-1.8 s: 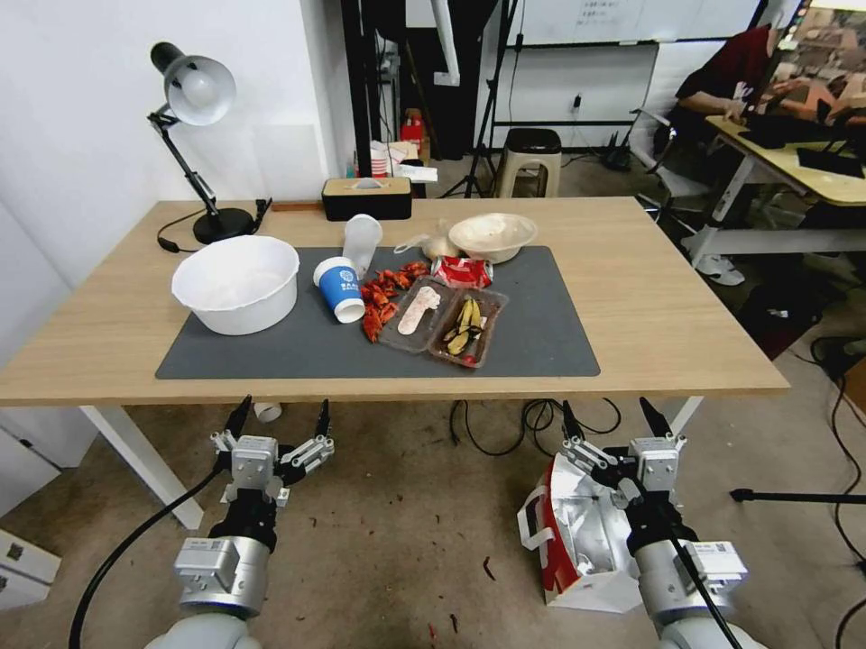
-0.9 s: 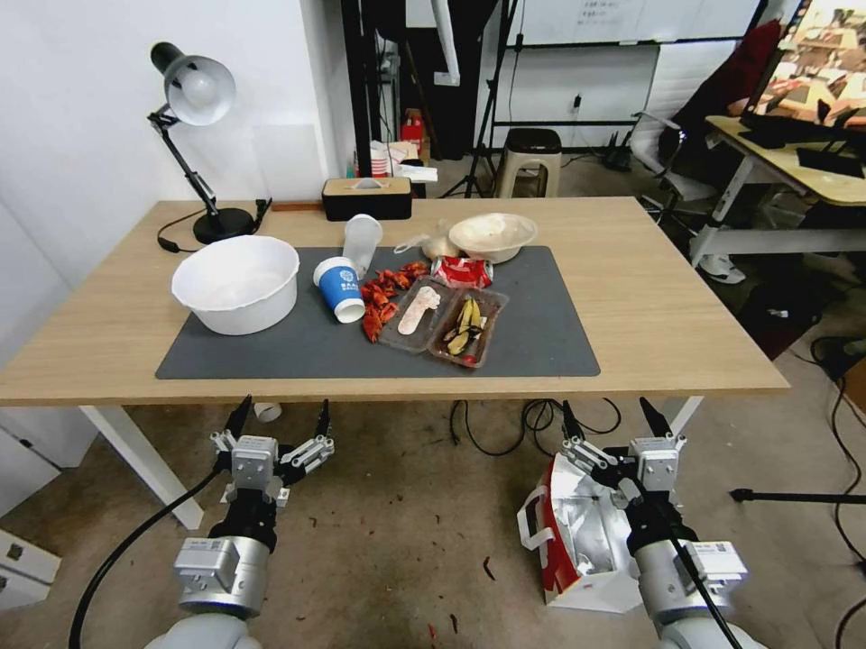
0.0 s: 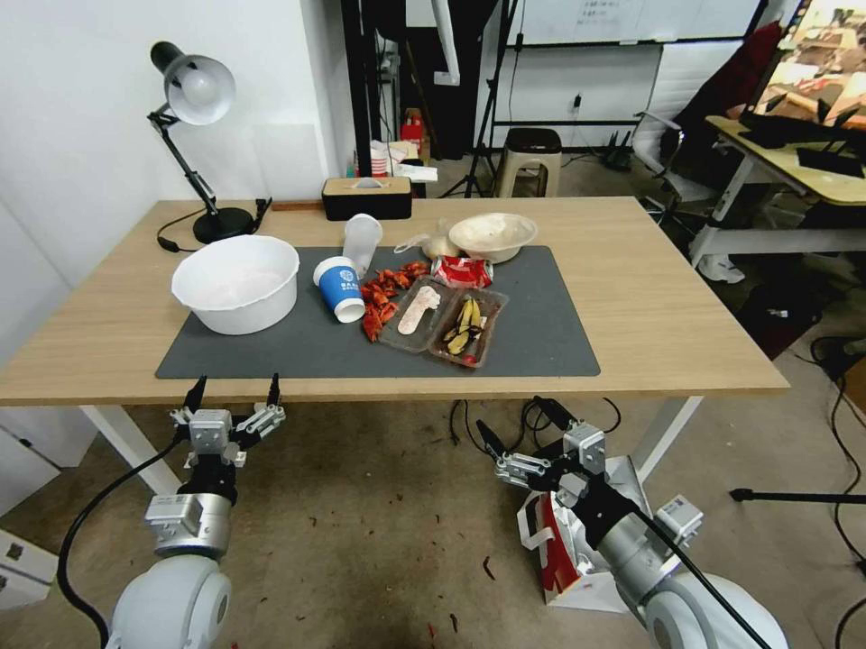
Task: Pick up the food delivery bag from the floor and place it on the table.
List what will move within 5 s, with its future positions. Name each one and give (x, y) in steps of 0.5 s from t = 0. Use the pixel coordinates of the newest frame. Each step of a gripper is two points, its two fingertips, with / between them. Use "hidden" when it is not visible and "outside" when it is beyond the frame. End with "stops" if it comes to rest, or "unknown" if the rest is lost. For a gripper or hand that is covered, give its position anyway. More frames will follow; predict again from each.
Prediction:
red and white food delivery bag: (593, 533) (593, 533) (593, 533) (598, 529) (602, 525) (605, 521) (607, 517) (610, 513) (612, 509) (615, 506) (618, 502)
robot's left gripper: (209, 376)/(277, 375) (218, 382)/(286, 382) (227, 383)/(294, 383) (230, 382)/(296, 382) (228, 385)/(294, 385) (228, 387)/(294, 386) (229, 386)/(295, 386) (232, 387)/(297, 387) (235, 390)/(300, 389) stops
robot's right gripper: (538, 395)/(483, 420) (579, 374)/(521, 397) (593, 372)/(533, 394) stops

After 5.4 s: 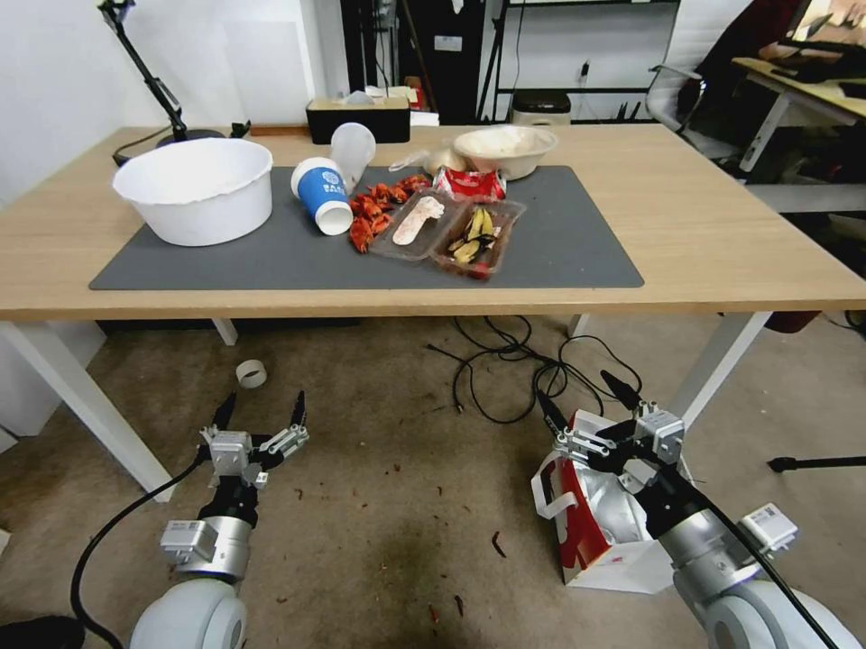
red and white food delivery bag: (620, 499) (623, 495) (626, 491) (630, 487) (635, 484) (639, 481) (645, 476) (650, 473) (655, 469) stops
robot's left gripper: (238, 393)/(302, 393) (240, 392)/(304, 393) (240, 393)/(305, 393) (242, 396)/(307, 396) (244, 397)/(308, 397) (243, 398)/(307, 398) (244, 398)/(308, 398) (245, 399)/(309, 399) (246, 399)/(310, 400) (247, 400)/(311, 400) (251, 406)/(315, 407)
robot's right gripper: (601, 373)/(540, 393) (602, 373)/(541, 392) (604, 373)/(543, 392) (603, 374)/(541, 394) (604, 374)/(542, 394) (604, 374)/(542, 394) (604, 375)/(542, 395) (603, 376)/(542, 396) (603, 376)/(541, 396) (621, 373)/(559, 389) (744, 380)/(676, 392)

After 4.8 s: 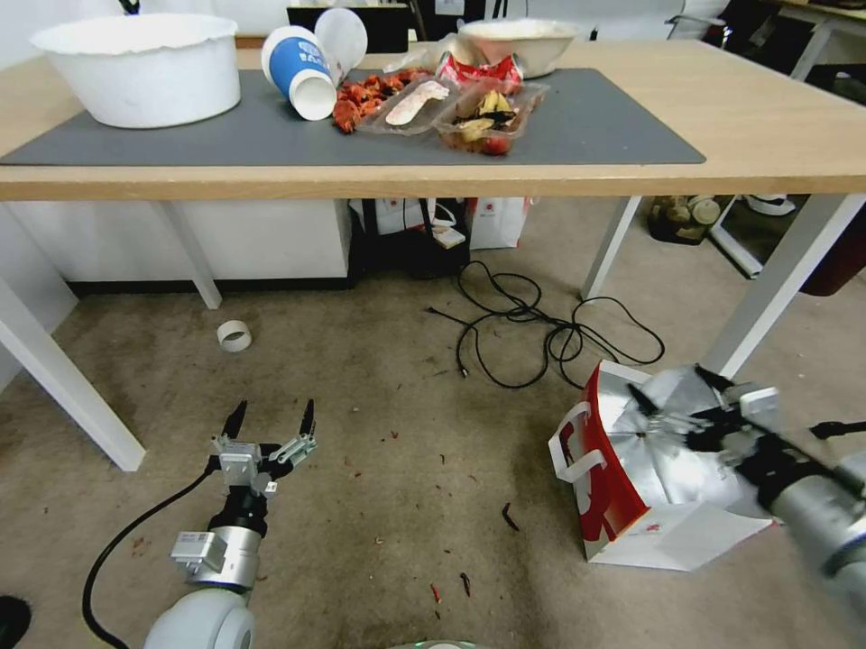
red and white food delivery bag: (658, 468) (658, 468) (658, 469) (658, 469) (658, 469) (658, 469) (659, 469) (633, 462) (618, 489) (652, 484) (643, 494)
robot's left gripper: (248, 401)/(312, 401) (260, 408)/(324, 409) (260, 407)/(324, 409) (266, 411)/(329, 413) (266, 412)/(330, 414) (270, 414)/(332, 417) (268, 413)/(331, 416) (264, 413)/(328, 417) stops
robot's right gripper: (693, 369)/(627, 385) (780, 376)/(711, 386) (777, 387)/(715, 392) (740, 405)/(684, 408) (722, 418)/(679, 420) (704, 419)/(688, 419) (694, 420)/(694, 420) (639, 395)/(639, 395) (602, 398)/(602, 398) (633, 366)/(633, 366) (630, 388)/(630, 388)

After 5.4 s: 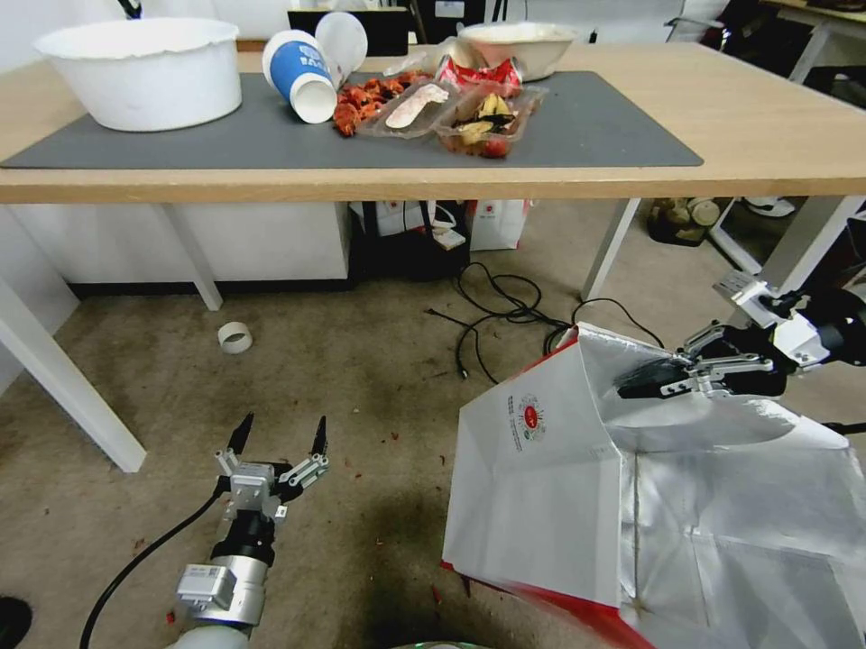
red and white food delivery bag: (636, 502) (643, 507) (648, 510) (653, 512) (652, 515) (654, 516) (658, 514) (651, 516) stops

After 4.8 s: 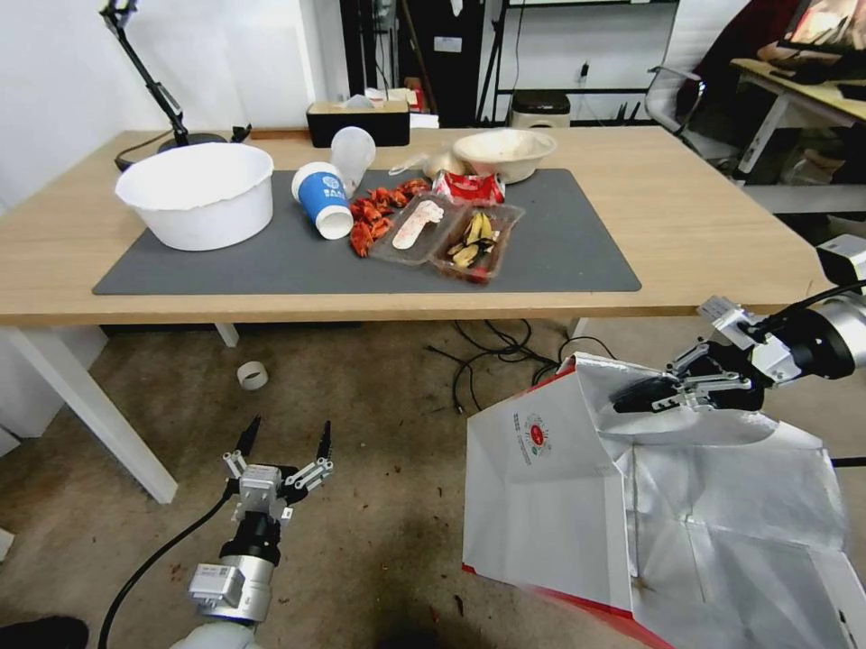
red and white food delivery bag: (647, 518) (647, 518) (645, 519) (644, 521) (643, 521) (643, 522) (643, 524) (643, 525) (644, 505) (649, 410) (654, 314)
robot's right gripper: (620, 408)/(620, 409) (620, 407)/(620, 407) (617, 411)/(617, 411) (616, 410)/(616, 410) (614, 410)/(615, 410) (612, 412)/(612, 412) (611, 413)/(611, 413) (611, 414)/(612, 414) (612, 414)/(612, 414) (623, 372)/(623, 373) (676, 214)/(676, 214)

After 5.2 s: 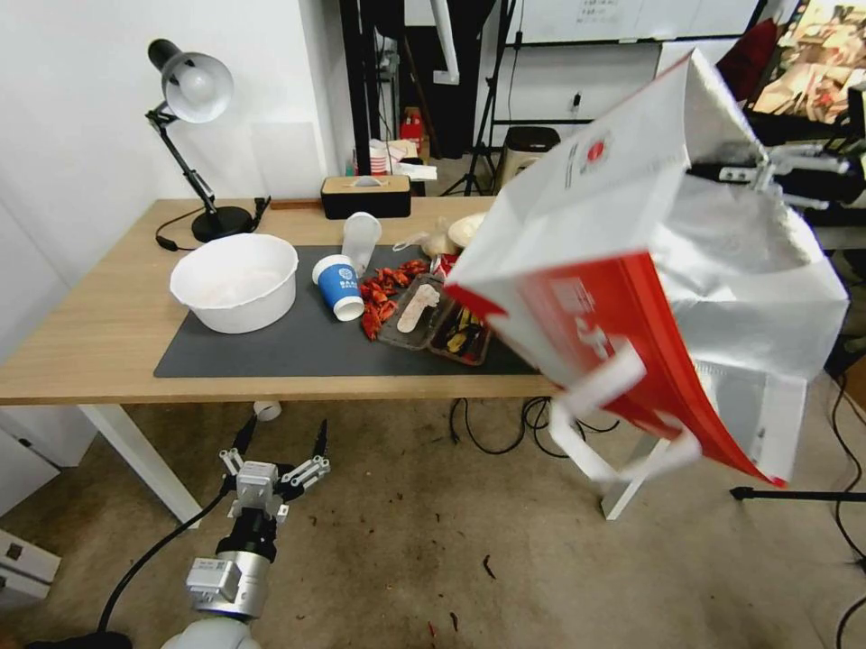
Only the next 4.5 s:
red and white food delivery bag: (656, 276) (686, 245) (710, 228) (705, 231) (668, 236) (655, 244) (649, 256) stops
robot's left gripper: (259, 416)/(325, 422) (255, 418)/(322, 424) (257, 421)/(323, 426) (257, 421)/(323, 427) (262, 424)/(328, 430) (269, 424)/(334, 429) (283, 429)/(347, 435) (272, 429)/(336, 434) (258, 420)/(323, 423) (253, 413)/(319, 416)
robot's right gripper: (687, 166)/(687, 166) (741, 109)/(741, 109) (768, 121)/(768, 121) (785, 117)/(785, 117) (722, 187)/(722, 187) (731, 194)/(725, 191) (731, 186)/(707, 177) (744, 166)/(701, 173) (805, 107)/(751, 124) (857, 128)/(793, 145)

